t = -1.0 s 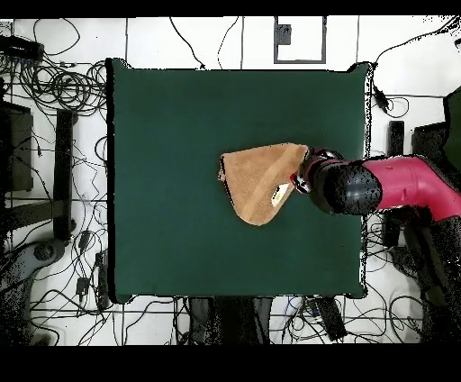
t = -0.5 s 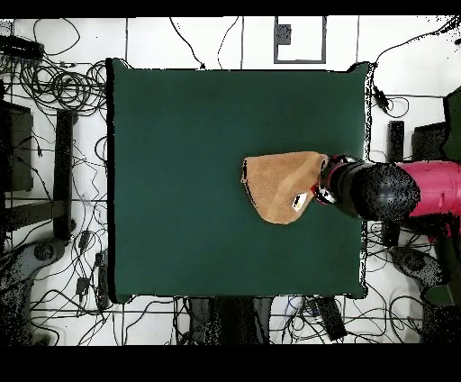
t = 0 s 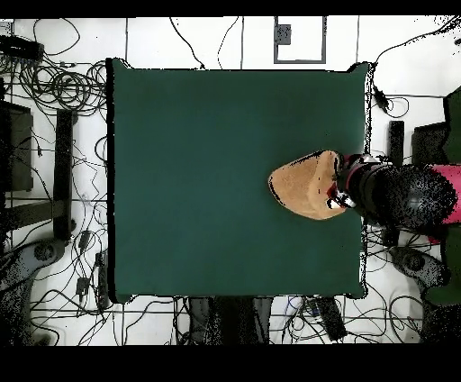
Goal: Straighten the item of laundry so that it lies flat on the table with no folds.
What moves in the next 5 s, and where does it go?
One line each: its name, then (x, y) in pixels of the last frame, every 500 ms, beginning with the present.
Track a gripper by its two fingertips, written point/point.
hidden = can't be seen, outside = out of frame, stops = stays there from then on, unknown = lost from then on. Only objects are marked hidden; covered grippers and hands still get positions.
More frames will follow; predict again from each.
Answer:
tan towel: (312, 185) (319, 175) (317, 160) (305, 158) (290, 147) (273, 112) (256, 73) (272, 52) (277, 49) (288, 44) (296, 43)
robot gripper: (337, 174)/(341, 169) (341, 170)/(344, 166) (339, 167)/(342, 162) (326, 162)/(330, 158) (307, 148)/(311, 144) (285, 113)/(289, 109) (278, 73)/(282, 68) (292, 47)/(296, 43) (302, 40)/(306, 36) (319, 31)/(323, 26) (326, 29)/(330, 25)

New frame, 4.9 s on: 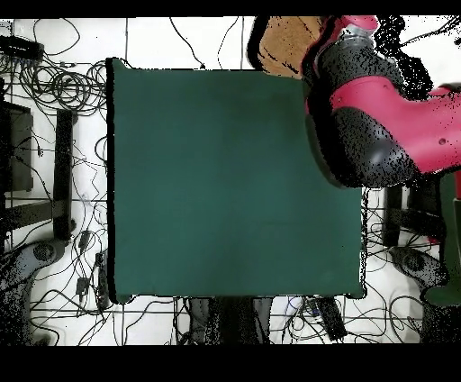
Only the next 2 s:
tan towel: (299, 42) (283, 49) (279, 47) (275, 50) (285, 54)
robot gripper: (329, 28)/(333, 24) (313, 33)/(318, 29) (306, 32)/(310, 28) (307, 34)/(311, 30) (318, 38)/(322, 34)

